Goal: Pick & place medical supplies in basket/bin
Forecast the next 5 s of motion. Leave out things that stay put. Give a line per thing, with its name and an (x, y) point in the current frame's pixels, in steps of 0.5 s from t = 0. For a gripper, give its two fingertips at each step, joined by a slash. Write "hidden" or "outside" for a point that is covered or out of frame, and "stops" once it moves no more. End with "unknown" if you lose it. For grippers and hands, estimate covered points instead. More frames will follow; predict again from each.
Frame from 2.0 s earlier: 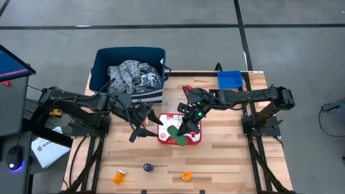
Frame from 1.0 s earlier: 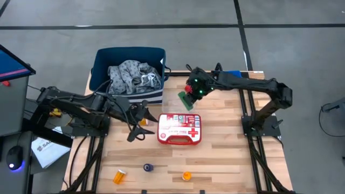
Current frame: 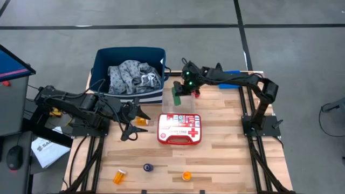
green bandage roll: (176, 96) (172, 102) (174, 102) (168, 105) stops
robot's right gripper: (175, 96)/(177, 96) (172, 98)/(174, 99) (172, 99)/(176, 100) (170, 98)/(177, 99) (193, 85)/(201, 84) (201, 88)/(206, 85) (198, 92)/(202, 89) (195, 94)/(200, 89) (195, 95)/(199, 91) (197, 93)/(198, 92) (199, 89)/(200, 89)

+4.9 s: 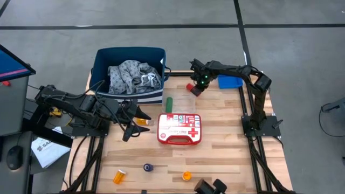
red bandage roll: (194, 89) (192, 82) (186, 89) (178, 100) (176, 104) (176, 102) (177, 101) hidden hidden hidden (179, 104)
robot's left gripper: (151, 119)/(150, 129) (151, 119)/(150, 129) (151, 121)/(149, 131) (150, 125)/(147, 136) (150, 126)/(147, 136) (150, 127)/(146, 137) (150, 127)/(146, 137) (150, 127)/(146, 137) (148, 128)/(144, 138) (129, 147)/(125, 157) (140, 161)/(133, 171)
robot's right gripper: (199, 91)/(199, 91) (199, 82)/(199, 82) (190, 98)/(190, 98) (182, 104)/(182, 104) (176, 107)/(176, 107) (179, 104)/(179, 104) (178, 102)/(178, 102) (173, 105)/(176, 105) (172, 107)/(177, 107) (176, 107)/(179, 104) (185, 112)/(189, 108)

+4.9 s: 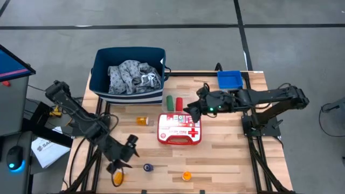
blue bandage roll: (148, 168) (148, 168) (148, 168) (149, 167) (159, 145) (168, 124) (177, 106) (184, 105) (185, 104) (187, 104) hidden
robot's left gripper: (138, 158)/(132, 168) (143, 166)/(138, 172) (146, 169)/(142, 174) (148, 166)/(146, 170) (146, 160)/(146, 160) (155, 130)/(155, 130) (177, 108)/(177, 108) (185, 105)/(185, 105) (185, 106)/(185, 106) (187, 103)/(187, 104) (187, 98)/(190, 104)
robot's right gripper: (183, 109)/(187, 105) (186, 116)/(190, 112) (186, 116)/(190, 112) (186, 115)/(190, 111) (186, 114)/(190, 110) (190, 114)/(193, 110) (203, 104)/(207, 100) (210, 99)/(213, 95) (210, 100)/(213, 95) stops

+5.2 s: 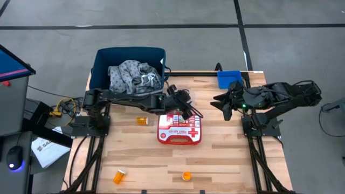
orange pill bottle with white cap: (119, 177) (119, 177) (119, 177) (119, 177) (119, 177) (119, 177) hidden hidden hidden hidden (136, 159)
robot's left gripper: (187, 96)/(191, 101) (172, 111)/(172, 117) (130, 166)/(128, 173) (110, 184)/(113, 192) (112, 175)/(117, 180) (111, 180)/(116, 185) (115, 180)/(120, 185) (116, 180)/(121, 184) (116, 180)/(120, 184) (120, 178)/(124, 181) (136, 164)/(139, 167)

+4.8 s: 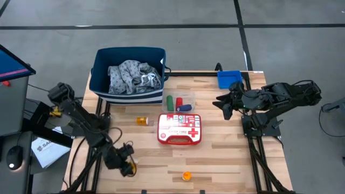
orange pill bottle with white cap: (131, 167) (147, 144) (155, 117) (156, 99) (153, 87) (149, 75) (149, 73) stops
robot's left gripper: (130, 170)/(133, 174) (149, 148)/(152, 150) (163, 123)/(164, 125) (163, 95)/(163, 97) (159, 78)/(158, 79) (157, 75)/(155, 76) (157, 75)/(155, 76) (156, 74)/(153, 73) (156, 74)/(154, 73) (157, 75)/(156, 76) (157, 75)/(156, 76)
robot's right gripper: (213, 103)/(216, 98) (210, 103)/(213, 98) (209, 106)/(211, 99) (201, 105)/(202, 95) (176, 92)/(180, 81) (161, 90)/(167, 78) (159, 85)/(164, 73) (158, 82)/(163, 71) (157, 87)/(160, 77) (155, 88)/(158, 76) (153, 84)/(158, 72)

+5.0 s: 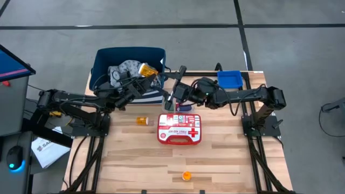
orange pill bottle with white cap: (148, 71) (150, 73) (150, 73) (150, 73) (150, 73) (152, 68) (167, 52) (192, 52) (212, 57) (217, 66) hidden
robot's left gripper: (157, 75)/(156, 76) (158, 76)/(157, 77) (158, 76)/(157, 77) (158, 76)/(157, 77) (158, 76)/(157, 78) (159, 78)/(158, 80) (156, 80)/(156, 82) stops
robot's right gripper: (153, 84)/(158, 72) (153, 84)/(158, 72) (153, 82)/(158, 71) (154, 82)/(157, 73) (154, 81)/(157, 73) (155, 77)/(160, 69) (168, 61)/(174, 54) (195, 49)/(202, 44) (211, 63)/(216, 58) (219, 75)/(224, 71) (225, 82)/(230, 79)

